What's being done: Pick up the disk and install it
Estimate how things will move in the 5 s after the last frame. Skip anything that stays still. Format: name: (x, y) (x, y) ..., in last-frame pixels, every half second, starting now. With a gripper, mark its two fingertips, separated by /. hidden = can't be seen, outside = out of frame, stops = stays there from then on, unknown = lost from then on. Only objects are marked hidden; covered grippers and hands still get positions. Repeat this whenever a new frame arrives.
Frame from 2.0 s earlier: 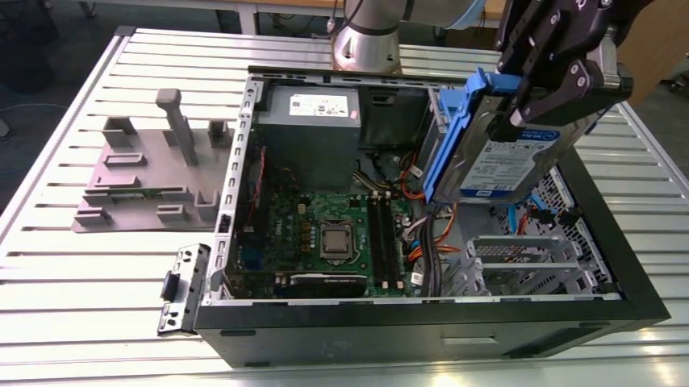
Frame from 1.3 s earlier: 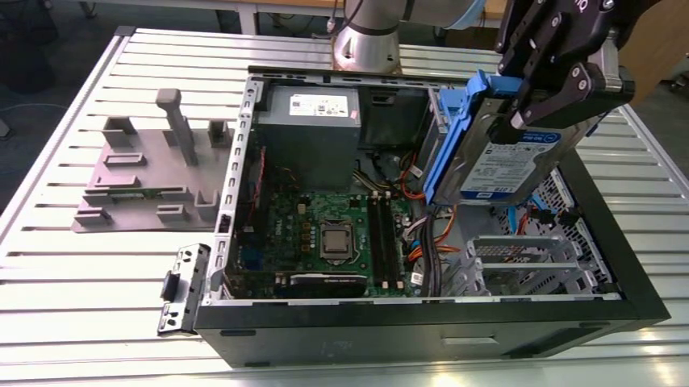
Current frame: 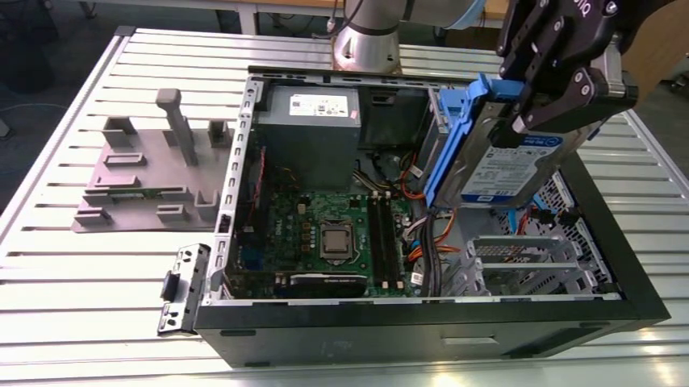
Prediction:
hard disk in blue caddy: (508, 144) (509, 146) (510, 147) (511, 149) (512, 151) (512, 153) (513, 155) (514, 157) (515, 158) stops
black Robotiq gripper: (504, 143)/(501, 131) (505, 145)/(501, 133) (506, 146)/(502, 135) (507, 148)/(504, 137) (507, 150)/(504, 138) (508, 152)/(505, 140) (509, 154)/(506, 142) (510, 156)/(506, 144) (510, 158)/(507, 145) stops

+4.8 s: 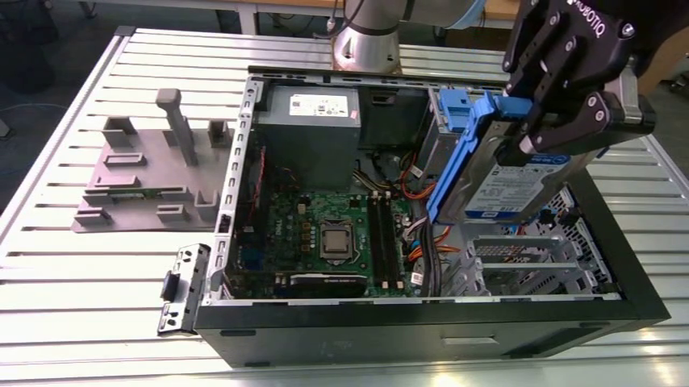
hard disk in blue caddy: (516, 161) (516, 163) (517, 164) (517, 167) (519, 170) (520, 174) (521, 178) (523, 182) (526, 187) (528, 192) (529, 193)
black Robotiq gripper: (511, 161)/(508, 148) (512, 163)/(509, 150) (512, 164)/(509, 152) (513, 167)/(510, 154) (515, 172)/(511, 159) (517, 176)/(514, 163) (518, 180)/(515, 168) (520, 185)/(517, 172) (523, 191)/(519, 178) (525, 197)/(522, 184) (526, 198)/(523, 185)

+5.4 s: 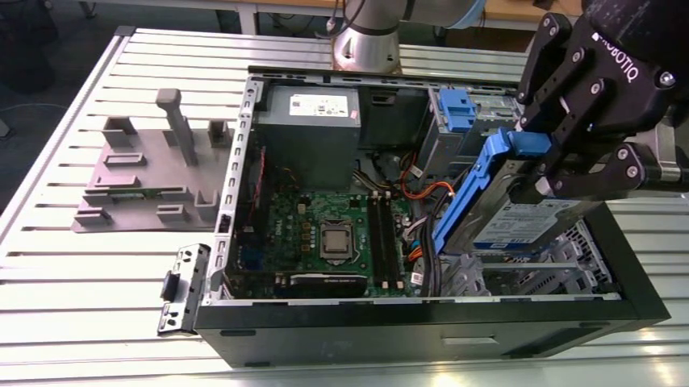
hard disk in blue caddy: (530, 193) (530, 193) (534, 193) (538, 193) (543, 193) (546, 193) (550, 193) (554, 193) (558, 193) (562, 194) (565, 194)
black Robotiq gripper: (526, 199)/(523, 186) (526, 199)/(523, 186) (530, 199)/(526, 186) (534, 199)/(530, 186) (538, 199)/(535, 186) (542, 199)/(539, 186) (546, 199)/(543, 186) (551, 199)/(547, 186) (555, 199)/(551, 186) (559, 199)/(555, 186) (563, 199)/(559, 186)

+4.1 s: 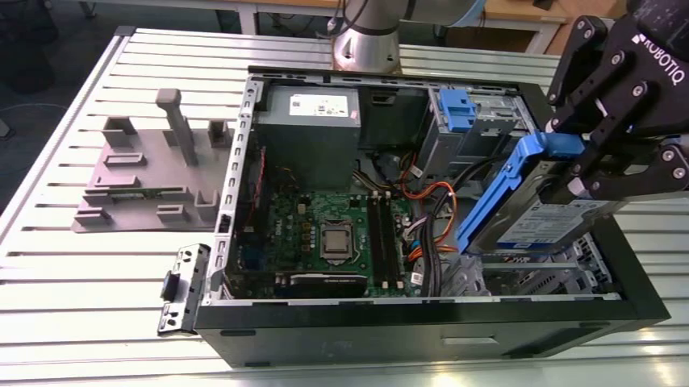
hard disk in blue caddy: (559, 193) (562, 194) (566, 194) (570, 195) (573, 195) (577, 195) (580, 195) (581, 197) stops
black Robotiq gripper: (556, 199)/(552, 186) (559, 199)/(556, 186) (563, 199)/(560, 186) (567, 199)/(564, 186) (571, 199)/(568, 186) (575, 200)/(572, 187) (578, 201)/(574, 188) (579, 203)/(576, 190) stops

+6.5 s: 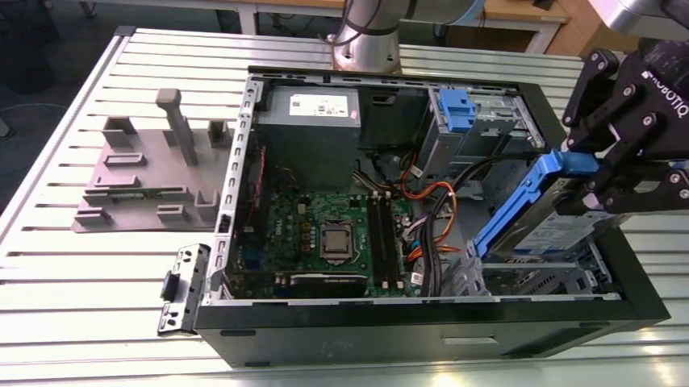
hard disk in blue caddy: (575, 204) (573, 207) (570, 208) (568, 210) (568, 210) (566, 211) (565, 212) stops
black Robotiq gripper: (571, 212)/(567, 199) (568, 214)/(564, 201) (565, 216)/(562, 203) (564, 218)/(561, 205) (562, 219)/(559, 206) (562, 219)/(558, 207) (560, 220)/(557, 207) stops

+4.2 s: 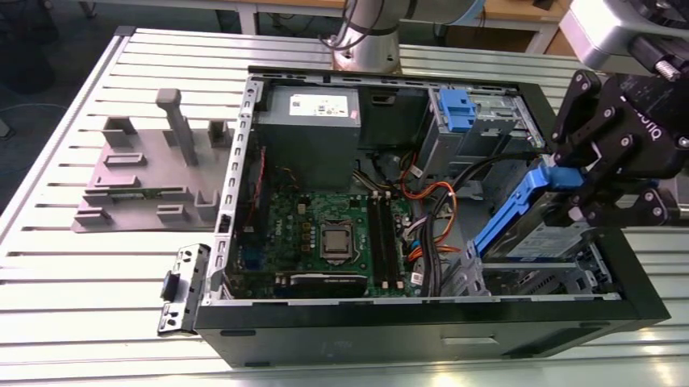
hard disk in blue caddy: (563, 214) (562, 215) (562, 216) (560, 218) (555, 224) (545, 233) (532, 244) (518, 256) (505, 268) stops
black Robotiq gripper: (559, 223)/(556, 210) (558, 223)/(555, 210) (557, 224)/(554, 211) (557, 225)/(553, 211) (558, 228)/(551, 206) (557, 227)/(549, 205) (553, 224)/(547, 207) (549, 221)/(545, 209) stops

